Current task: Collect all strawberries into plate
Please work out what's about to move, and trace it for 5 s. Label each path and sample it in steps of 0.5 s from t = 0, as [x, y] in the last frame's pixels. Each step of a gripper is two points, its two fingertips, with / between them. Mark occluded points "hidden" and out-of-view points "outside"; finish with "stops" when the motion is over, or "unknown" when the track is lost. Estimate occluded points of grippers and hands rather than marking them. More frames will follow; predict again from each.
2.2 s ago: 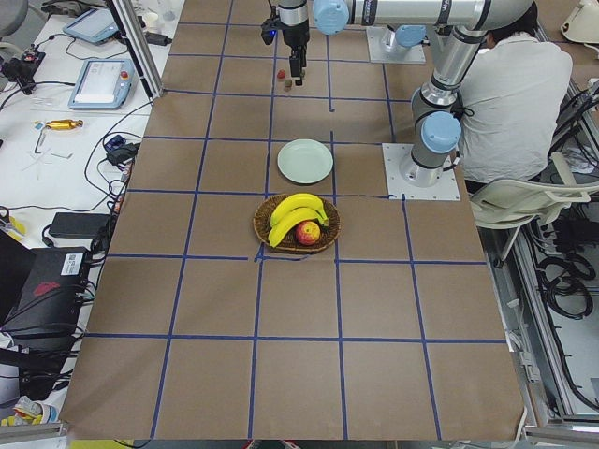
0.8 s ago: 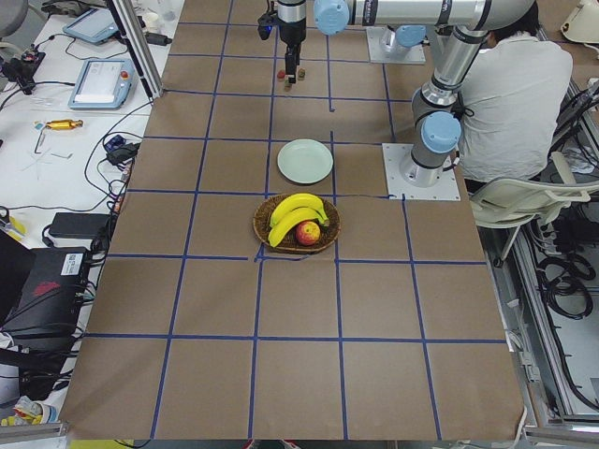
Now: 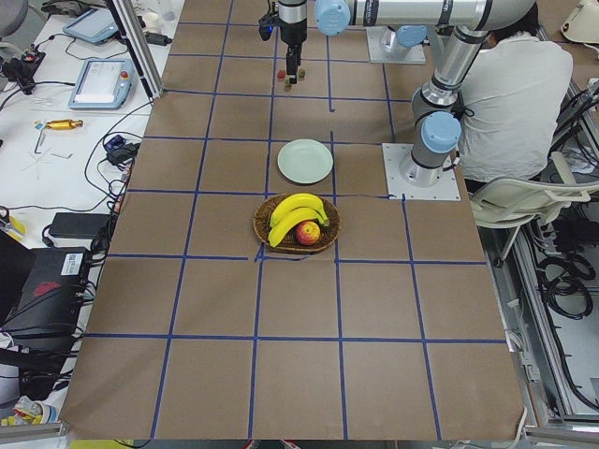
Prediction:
robot's right gripper: outside outside outside outside outside outside [288, 17]/[285, 4] [286, 46]/[283, 34] [285, 62]/[282, 51] [285, 71]/[282, 60] [285, 75]/[283, 64]

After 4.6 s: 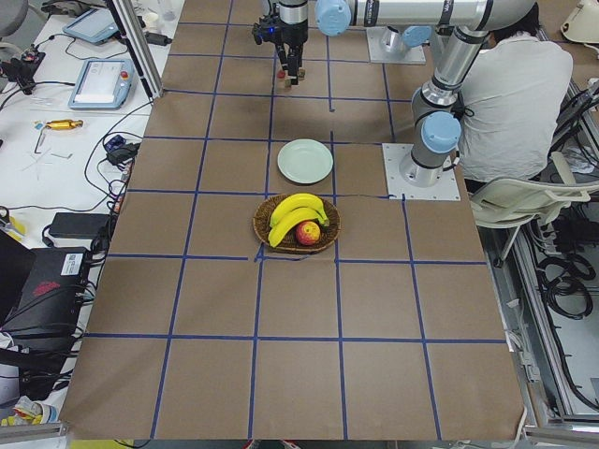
red strawberry: [281, 74] [281, 74] [281, 74] [280, 73] [278, 73] [277, 73] [276, 74] [279, 84] [282, 96] [284, 104] [281, 104]
robot's right gripper: [285, 72]/[283, 61] [285, 75]/[282, 65] [284, 78]/[282, 68] [284, 77]/[283, 72] [280, 71]/[279, 67] [272, 60]/[271, 55] [278, 76]/[278, 71] [284, 97]/[283, 92] [287, 105]/[286, 101] [291, 107]/[290, 99] [291, 99]/[288, 88]

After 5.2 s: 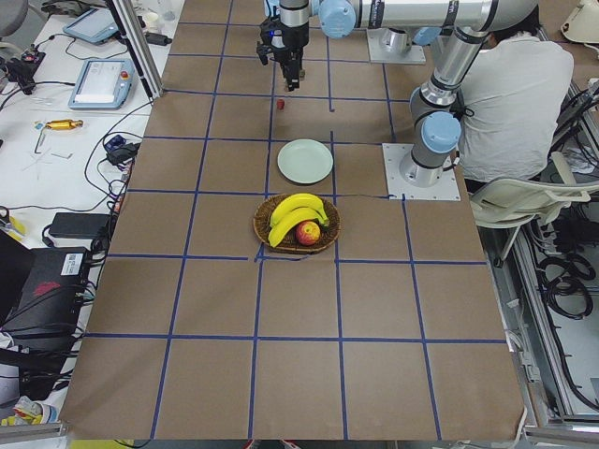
strawberry with green top: [287, 83] [287, 83] [287, 83] [287, 83] [287, 83] [286, 78] hidden hidden [300, 99] stops
robot's right gripper: [292, 93]/[287, 80] [294, 84]/[285, 72] [297, 84]/[286, 72] [297, 88]/[287, 78] [294, 88]/[291, 84] [291, 83]/[288, 79] [296, 84]/[293, 79] [305, 97]/[302, 92] [305, 104]/[303, 100] [304, 104]/[299, 95] [305, 84]/[298, 70]

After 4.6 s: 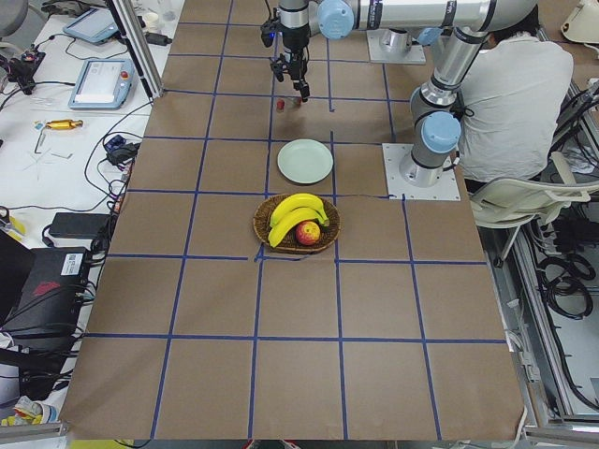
red strawberry: hidden hidden [301, 73] [301, 73] [301, 73] hidden hidden hidden hidden hidden [286, 81]
robot's right gripper: [305, 102]/[299, 92] [303, 80]/[297, 66] [302, 73]/[298, 59] [305, 76]/[302, 62] [309, 79]/[305, 66] [306, 79]/[304, 70] [303, 77]/[301, 72] [298, 75]/[297, 69] [291, 69]/[289, 63] [286, 72]/[285, 67] [291, 90]/[290, 84]

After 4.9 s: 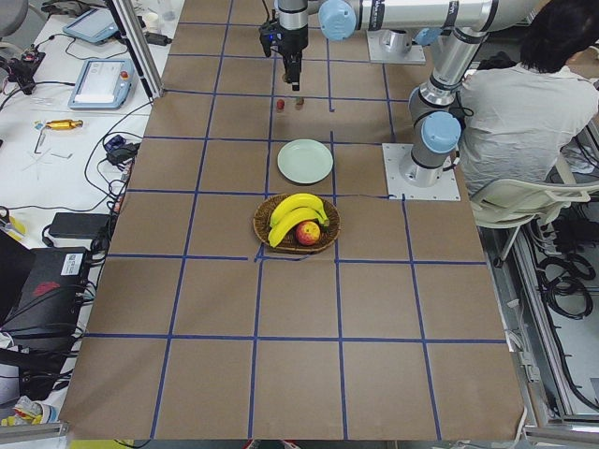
red strawberry: [285, 78] [287, 92] [289, 107] [291, 122] [290, 126] stops
robot's left gripper: [296, 92]/[298, 75] [296, 93]/[298, 76] [297, 93]/[298, 76] [297, 93]/[299, 76] [298, 92]/[298, 75] [296, 92]/[296, 76] [289, 110]/[289, 94] [285, 125]/[284, 109] [284, 134]/[282, 119] [286, 133]/[284, 122] [289, 132]/[287, 122]
robot's right gripper: [290, 85]/[289, 79] [295, 103]/[293, 98] [297, 115]/[294, 110] [297, 112]/[292, 98] [292, 69]/[288, 55] [291, 30]/[288, 16] [289, 16]/[286, 3] [288, 14]/[286, 1] [290, 18]/[288, 5] [291, 20]/[289, 7] [291, 24]/[289, 12]

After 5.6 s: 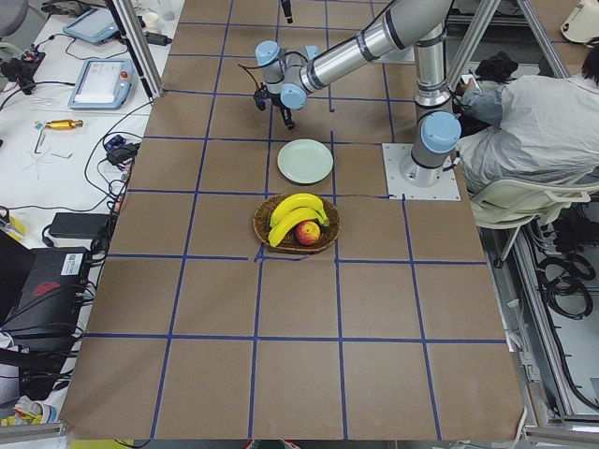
red strawberry: [290, 125] [293, 134] [296, 143] [298, 151] [298, 156] [298, 160] stops
robot's left gripper: [291, 130]/[290, 125] [287, 120]/[287, 115] [293, 137]/[294, 132] [300, 155]/[302, 150] [299, 159]/[301, 148] [282, 142]/[286, 125] [278, 122]/[276, 105] [277, 116]/[271, 99] [277, 114]/[269, 99] [283, 112]/[272, 99] [287, 113]/[277, 101]
robot's right gripper: [291, 25]/[289, 12] [291, 25]/[289, 12] [290, 24]/[288, 12] [290, 24]/[289, 12] [291, 25]/[289, 12] [291, 25]/[289, 12] [291, 25]/[290, 12] [290, 10]/outside outside stops

